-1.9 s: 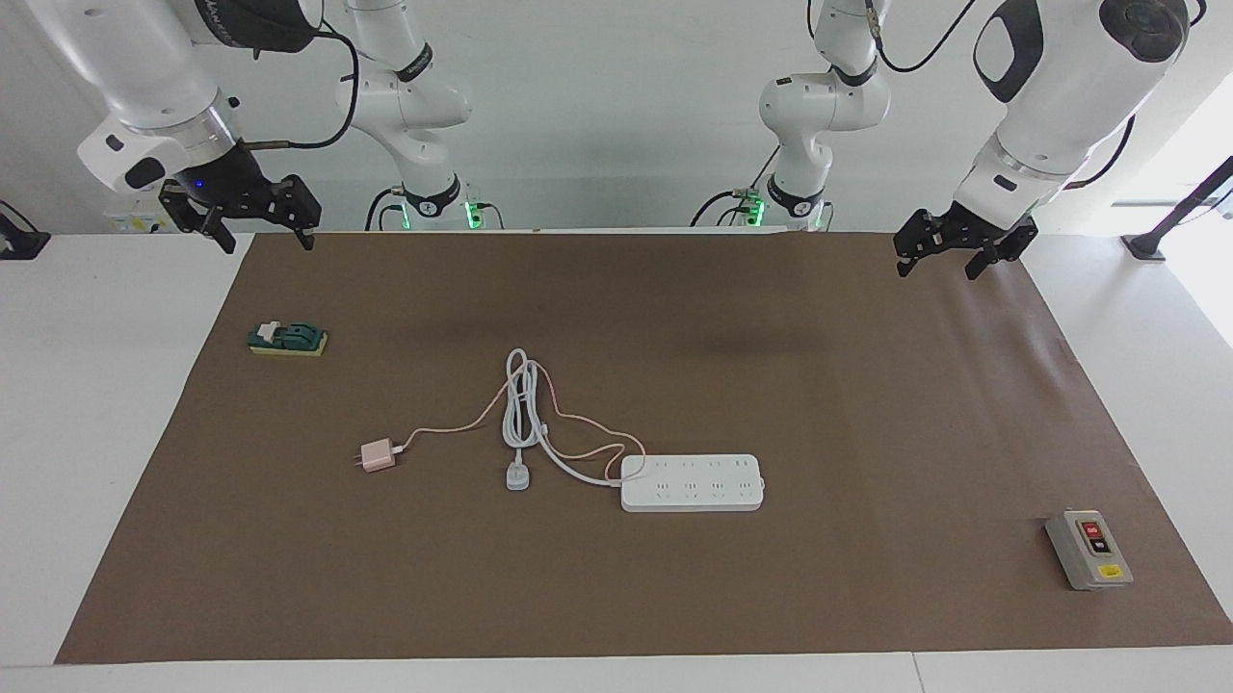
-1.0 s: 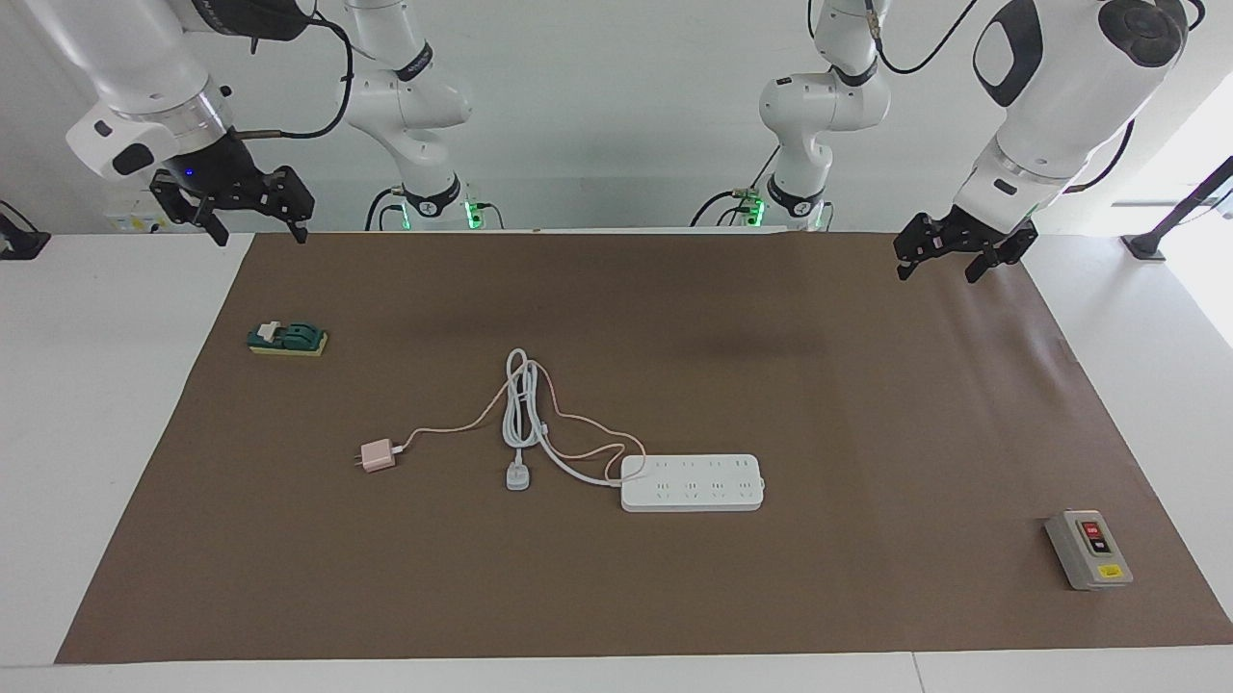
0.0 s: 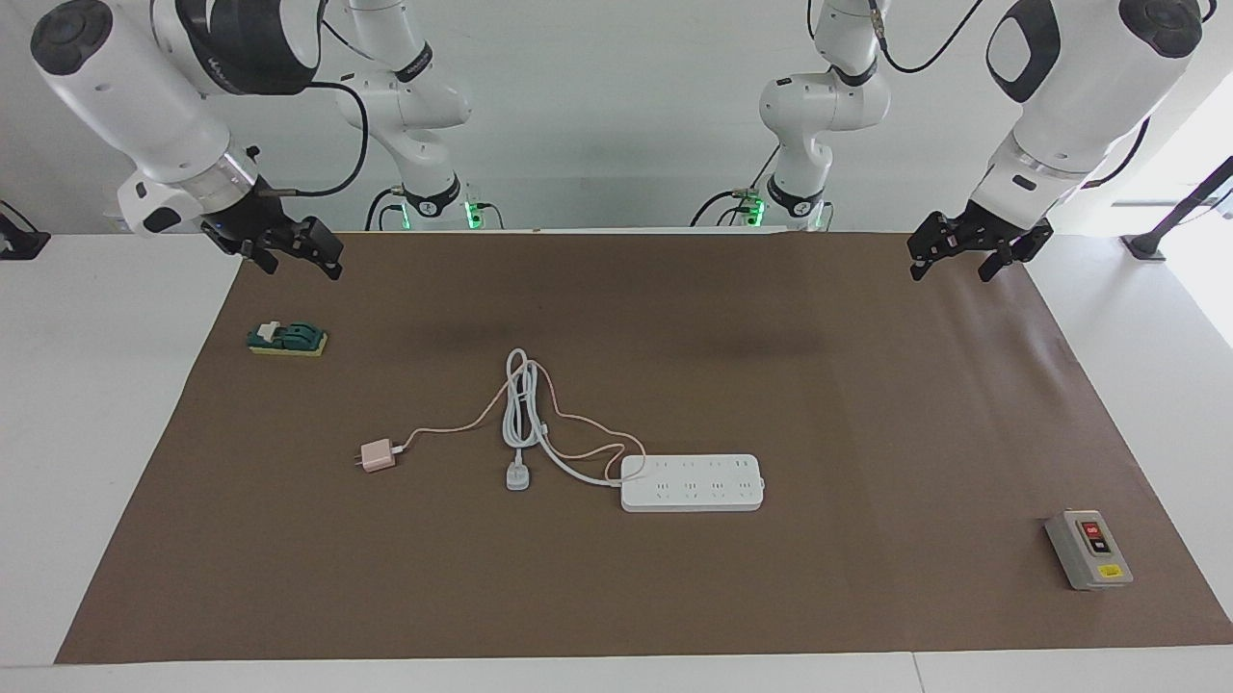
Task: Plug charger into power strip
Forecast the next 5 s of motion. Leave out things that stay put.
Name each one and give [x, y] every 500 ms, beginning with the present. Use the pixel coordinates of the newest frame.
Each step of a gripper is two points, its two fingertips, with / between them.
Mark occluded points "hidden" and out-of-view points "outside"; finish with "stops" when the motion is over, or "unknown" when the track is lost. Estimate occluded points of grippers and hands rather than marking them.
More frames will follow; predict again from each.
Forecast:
pink charger with cable: [378, 454] [378, 454] [378, 454] [378, 454] [378, 454] [378, 454] [378, 454] [378, 450] [379, 450] [414, 429] [484, 399]
robot's left gripper: [919, 273]/[982, 274] [897, 274]/[962, 275] [856, 292]/[915, 302] [793, 298]/[834, 324] [753, 291]/[767, 330] [736, 296]/[732, 345] [719, 325]/[710, 366] [712, 303]/[703, 336] [702, 311]/[693, 339] stops
robot's right gripper: [277, 270]/[336, 276] [313, 321]/[351, 344] [340, 362]/[359, 396] [355, 400]/[366, 440] [372, 414]/[380, 457] [368, 429]/[376, 473] [372, 434]/[381, 477] [371, 440]/[378, 471] [372, 444]/[377, 467] [398, 431]/[403, 455] [478, 390]/[487, 416]

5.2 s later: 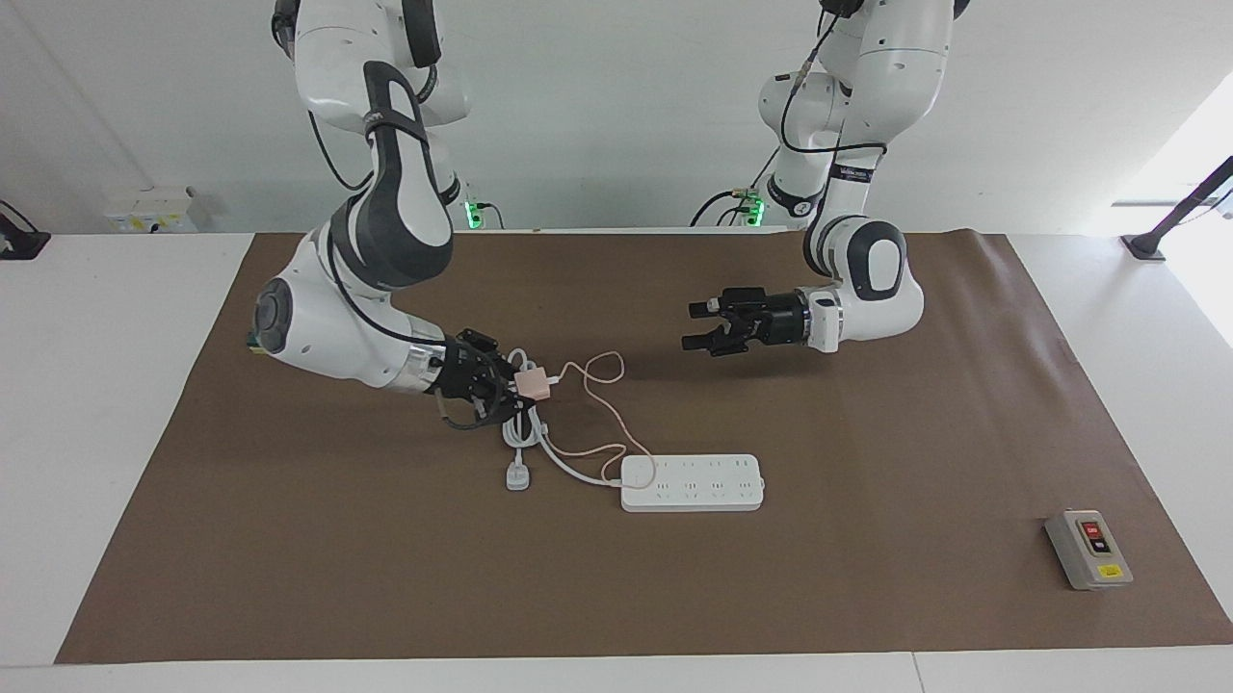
pink charger with cable: [532, 383] [618, 378] [663, 373] [682, 363] [692, 358] [692, 358] [693, 357] [694, 356] [694, 358] stops
robot's left gripper: [693, 313]/[686, 343] [693, 316]/[687, 348] [693, 317]/[687, 349] [699, 330]/[692, 363] [701, 349]/[694, 382] [699, 345]/[693, 379] [695, 338]/[688, 372] [693, 336]/[686, 370] [685, 339]/[680, 364] stops
robot's right gripper: [519, 378]/[528, 405] [608, 370]/[615, 398] [652, 364]/[658, 391] [668, 354]/[676, 380] [676, 350]/[684, 376] [676, 350]/[685, 375] [678, 349]/[686, 375] [678, 349]/[686, 375] [678, 349]/[686, 375] [678, 349]/[686, 375] [671, 337]/[686, 383]

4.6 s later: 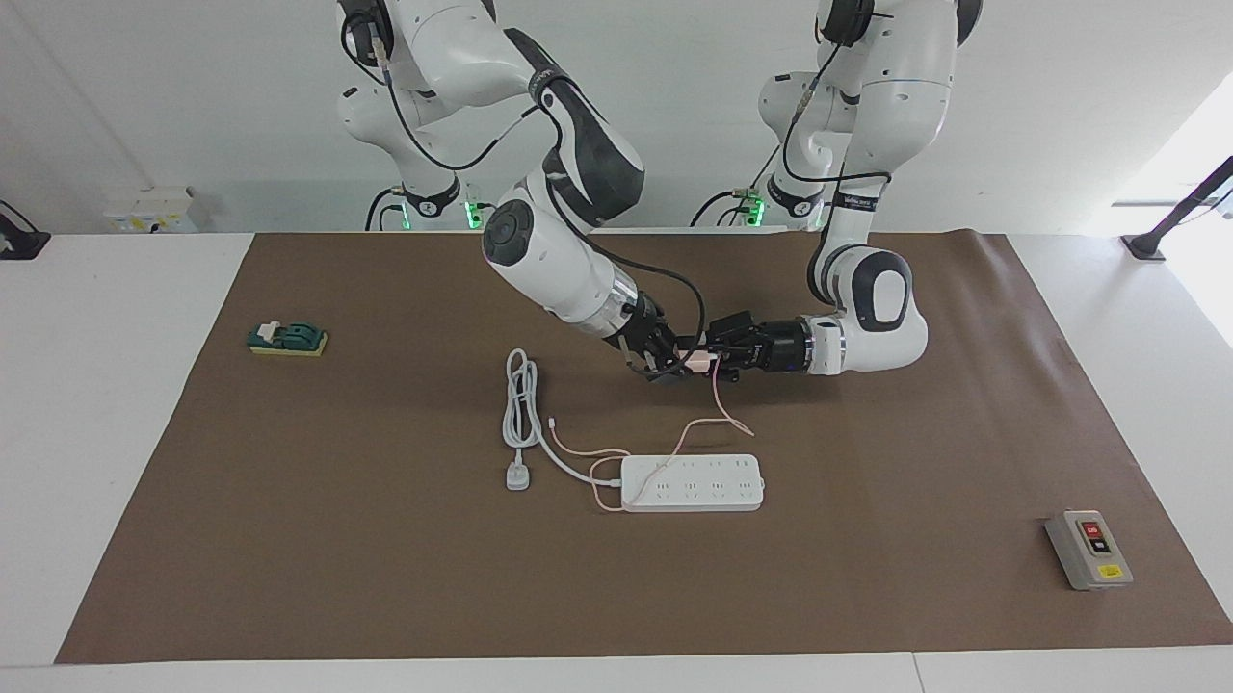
pink charger with cable: [697, 360] [706, 361] [744, 346] [793, 319] [859, 296] [905, 284] [952, 274] [1014, 262] [927, 322] [818, 401] [765, 438]
robot's left gripper: [682, 346]/[679, 359] [692, 345]/[689, 359] [731, 337]/[730, 351] [765, 303]/[769, 315] [842, 282]/[853, 289] [883, 277]/[898, 281] [930, 268]/[946, 269] [988, 264]/[1003, 257] [910, 332]/[911, 316] [807, 414]/[803, 395] [753, 445]/[749, 426]
robot's right gripper: [678, 349]/[686, 375] [670, 336]/[685, 384] [641, 347]/[650, 398] [536, 343]/[547, 394] [430, 333]/[462, 369] [330, 330]/[386, 341] [274, 293]/[343, 290] [247, 241]/[320, 236] [246, 233]/[319, 229] stops

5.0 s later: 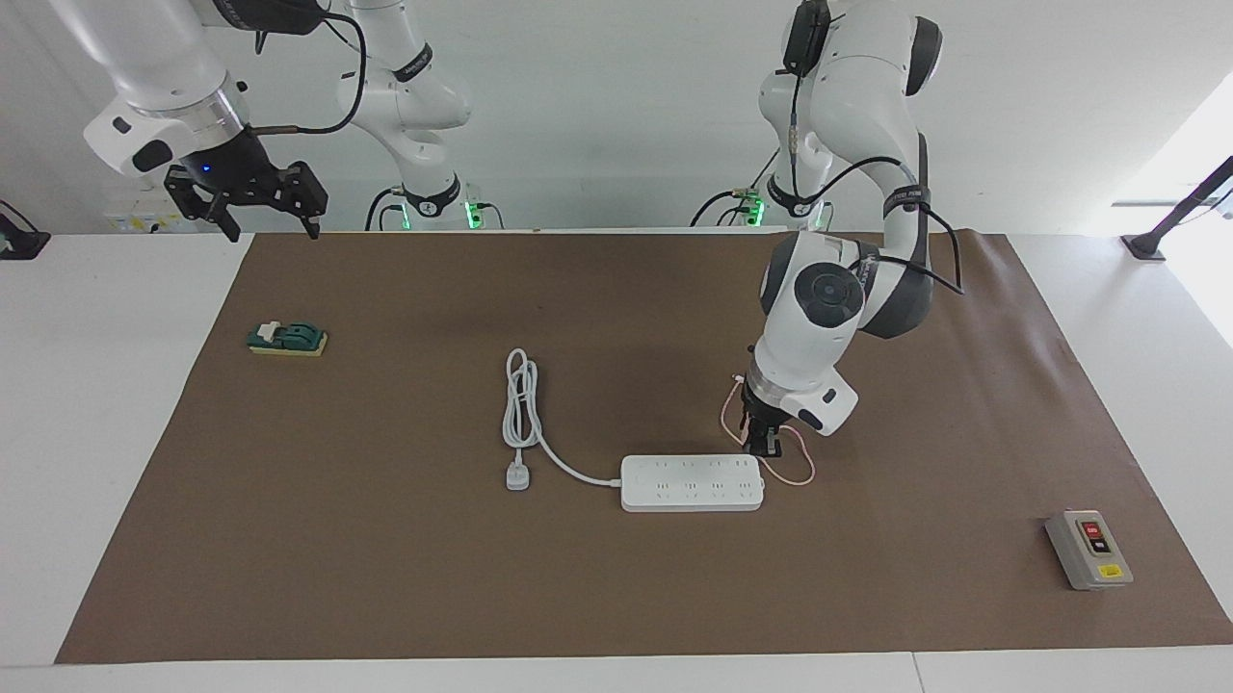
robot's left gripper: [751, 447]/[748, 428] [748, 465]/[745, 447] [747, 466]/[744, 448] [736, 465]/[734, 447] [735, 466]/[732, 448] [739, 467]/[737, 449] [739, 467]/[736, 449] [738, 468]/[735, 450] [737, 471]/[735, 453] [742, 481]/[738, 450] [835, 463]/[812, 409]

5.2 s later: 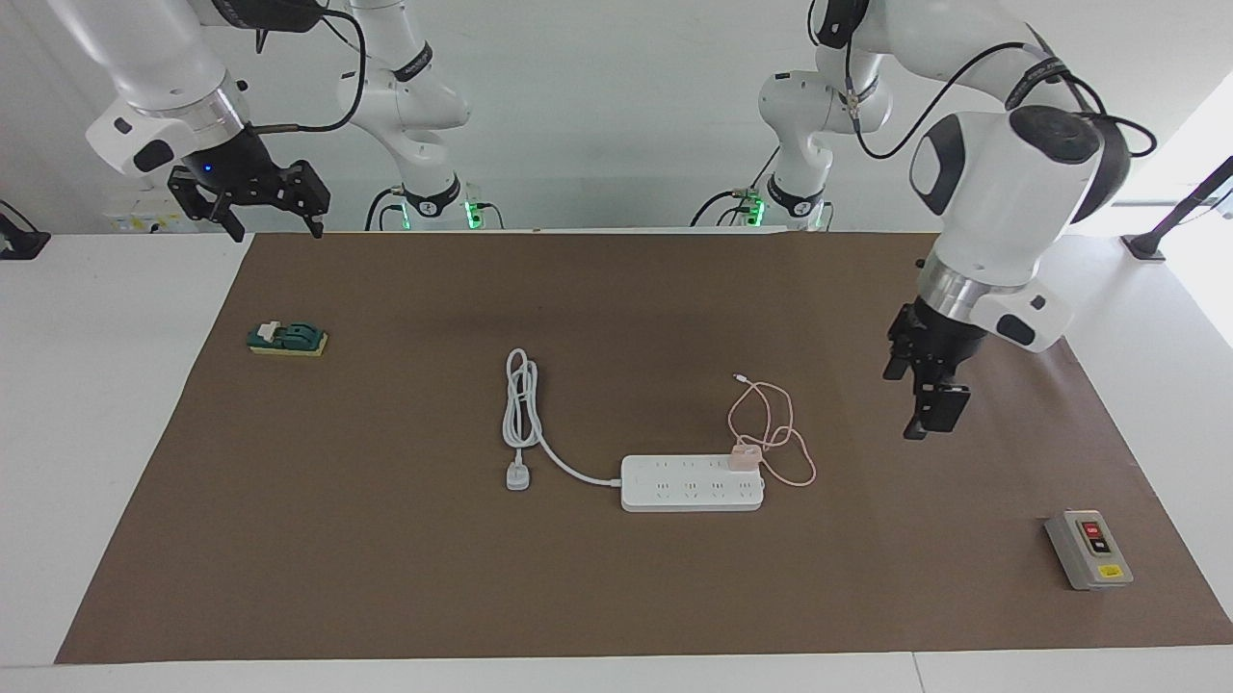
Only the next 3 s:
robot's left gripper: [914, 432]/[894, 378] [1024, 388]/[1029, 342] [1044, 327]/[1076, 294] [949, 297]/[1005, 282] [925, 280]/[987, 275] [905, 270]/[969, 269] [901, 259]/[965, 258]

